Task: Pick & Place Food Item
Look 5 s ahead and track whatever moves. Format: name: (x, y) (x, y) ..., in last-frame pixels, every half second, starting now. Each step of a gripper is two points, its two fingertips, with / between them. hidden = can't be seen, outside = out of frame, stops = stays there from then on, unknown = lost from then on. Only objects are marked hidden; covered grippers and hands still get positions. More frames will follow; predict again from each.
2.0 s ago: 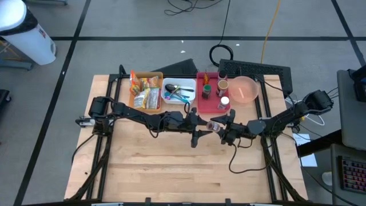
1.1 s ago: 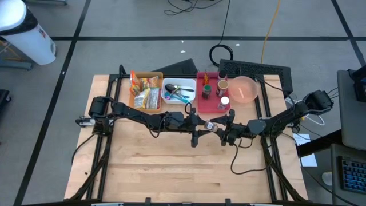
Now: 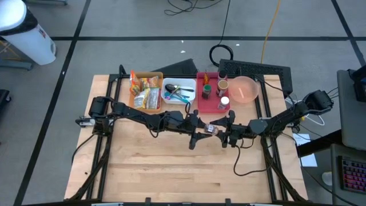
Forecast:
small clear spice jar: (211, 129) (211, 129) (212, 129) (212, 129) (212, 129) (212, 129) (212, 129) (212, 128) (213, 128) (213, 119) (214, 107)
robot's left gripper: (212, 129)/(212, 135) (212, 128)/(212, 134) (212, 128)/(212, 134) (212, 128)/(212, 134) (212, 128)/(212, 134) (212, 126)/(212, 133) (212, 126)/(212, 132) (212, 126)/(212, 132) (212, 126)/(212, 132) (212, 125)/(212, 132) (206, 123)/(207, 129)
robot's right gripper: (208, 131)/(210, 123) (208, 130)/(211, 121) (208, 131)/(210, 121) (208, 133)/(210, 124) (208, 133)/(210, 124) (208, 133)/(210, 125) (208, 133)/(210, 125) (209, 133)/(210, 126) (209, 132)/(210, 125) (210, 129)/(212, 123) (212, 115)/(215, 108)

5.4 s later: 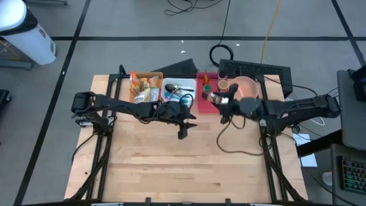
small clear spice jar: (215, 98) (211, 88) (209, 92) (209, 97) hidden hidden (213, 104) stops
robot's left gripper: (197, 119)/(198, 126) (192, 112)/(193, 119) (189, 107)/(191, 114) (189, 112)/(190, 120) (189, 112)/(190, 120) (189, 113)/(190, 120) (189, 112)/(190, 120) (190, 119)/(191, 128) (170, 112)/(172, 120) (150, 111)/(151, 119) (142, 113)/(142, 120)
robot's right gripper: (212, 101)/(214, 94) (209, 91)/(211, 83) (208, 98)/(209, 91) (210, 103)/(211, 97) (211, 105)/(211, 100) (211, 107)/(211, 99) (214, 104)/(215, 94) (226, 120)/(223, 108) (237, 125)/(235, 113) (248, 125)/(245, 113) (247, 126)/(245, 114)

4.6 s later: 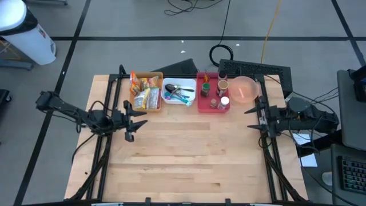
robot's left gripper: (148, 113)/(149, 120) (141, 113)/(141, 120) (141, 114)/(141, 121) (142, 114)/(142, 121) (142, 113)/(143, 120) (143, 118)/(144, 125) (144, 118)/(144, 125) (140, 108)/(141, 110) stops
robot's right gripper: (247, 126)/(244, 114) (248, 126)/(246, 115) (239, 129)/(236, 118) (234, 127)/(233, 116) (231, 129)/(230, 119) (230, 127)/(229, 117) (229, 120)/(230, 117) stops

